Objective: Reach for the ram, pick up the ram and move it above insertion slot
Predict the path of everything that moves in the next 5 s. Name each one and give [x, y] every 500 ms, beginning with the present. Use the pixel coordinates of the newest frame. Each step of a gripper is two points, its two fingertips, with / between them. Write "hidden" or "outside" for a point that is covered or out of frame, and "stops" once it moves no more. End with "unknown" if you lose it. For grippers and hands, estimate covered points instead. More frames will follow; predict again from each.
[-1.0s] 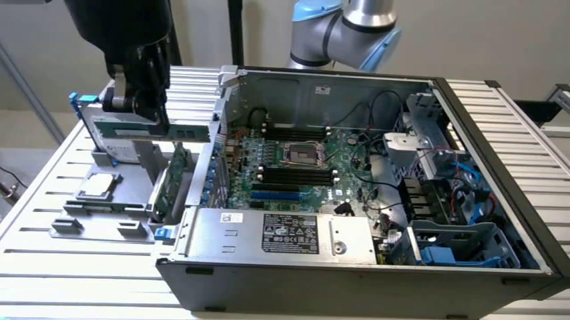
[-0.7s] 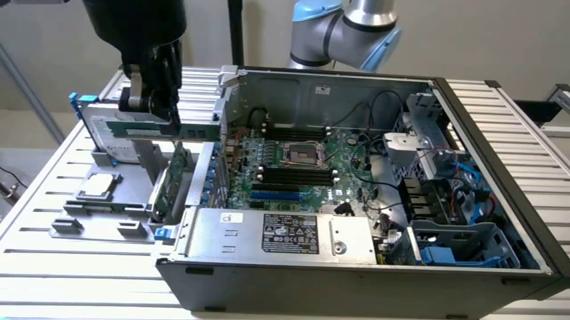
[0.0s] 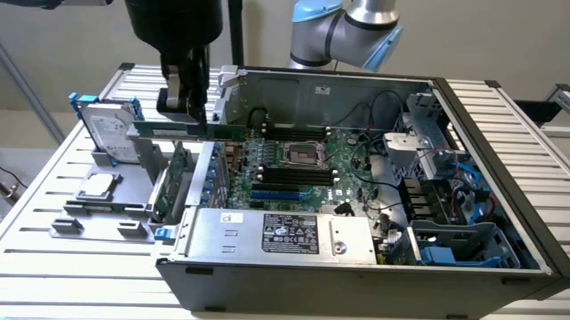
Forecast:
green RAM stick: [190, 132] [209, 132] [228, 131] [245, 128] [259, 125] [271, 119] [279, 114] [286, 108] [291, 102] [296, 98] [300, 96]
gripper: [206, 129]/[206, 131] [225, 130]/[225, 132] [244, 130]/[244, 132] [261, 129]/[261, 131] [273, 124]/[273, 126] [284, 118]/[284, 120] [293, 113]/[293, 115] [298, 107]/[299, 109] [302, 102]/[303, 103] [306, 97]/[307, 98] [310, 94]/[310, 95]

